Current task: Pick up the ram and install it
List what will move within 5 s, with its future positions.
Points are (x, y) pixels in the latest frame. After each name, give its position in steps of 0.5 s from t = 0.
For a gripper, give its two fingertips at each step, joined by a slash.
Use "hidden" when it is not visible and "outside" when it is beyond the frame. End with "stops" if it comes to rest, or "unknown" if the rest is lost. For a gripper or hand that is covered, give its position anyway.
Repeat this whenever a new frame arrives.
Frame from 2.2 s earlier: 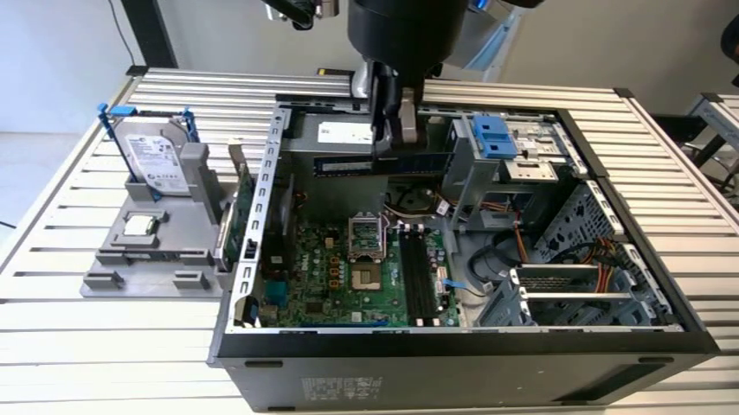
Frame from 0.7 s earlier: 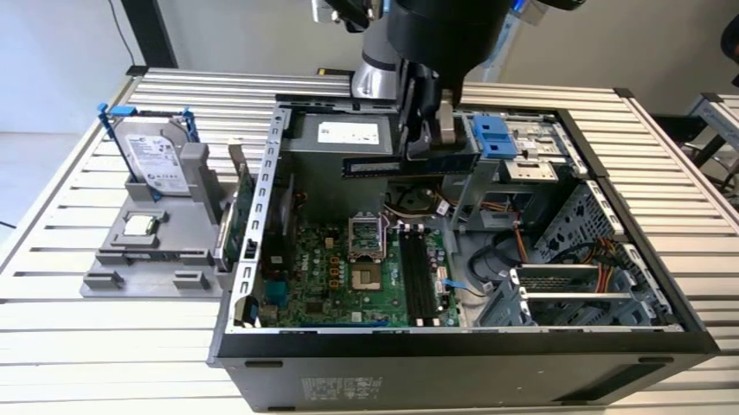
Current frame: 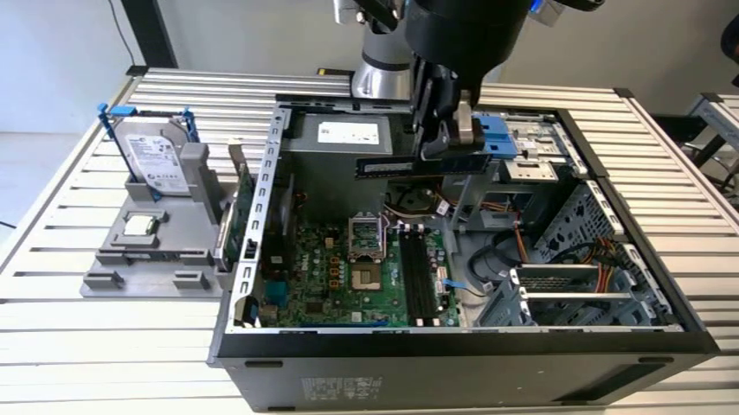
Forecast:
RAM stick: (423, 167) (431, 167) (439, 167) (447, 167) (455, 167) (459, 167) stops
gripper: (422, 167)/(422, 167) (430, 167)/(430, 167) (439, 167)/(439, 167) (448, 167)/(448, 167) (454, 167)/(454, 167) stops

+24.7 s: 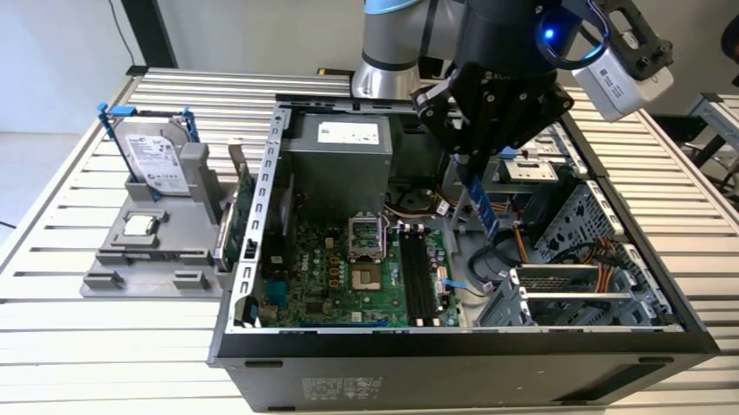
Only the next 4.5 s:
RAM stick: (471, 181) (470, 181) (470, 181) (470, 181) (467, 187) (465, 193) (462, 198) (461, 203) (459, 207) (458, 211)
gripper: (468, 177)/(468, 177) (467, 178)/(467, 178) (467, 179)/(467, 179) (467, 179)/(467, 179) (465, 179)/(465, 179) (461, 183)/(461, 183) (459, 190)/(459, 190) (457, 195)/(457, 195) stops

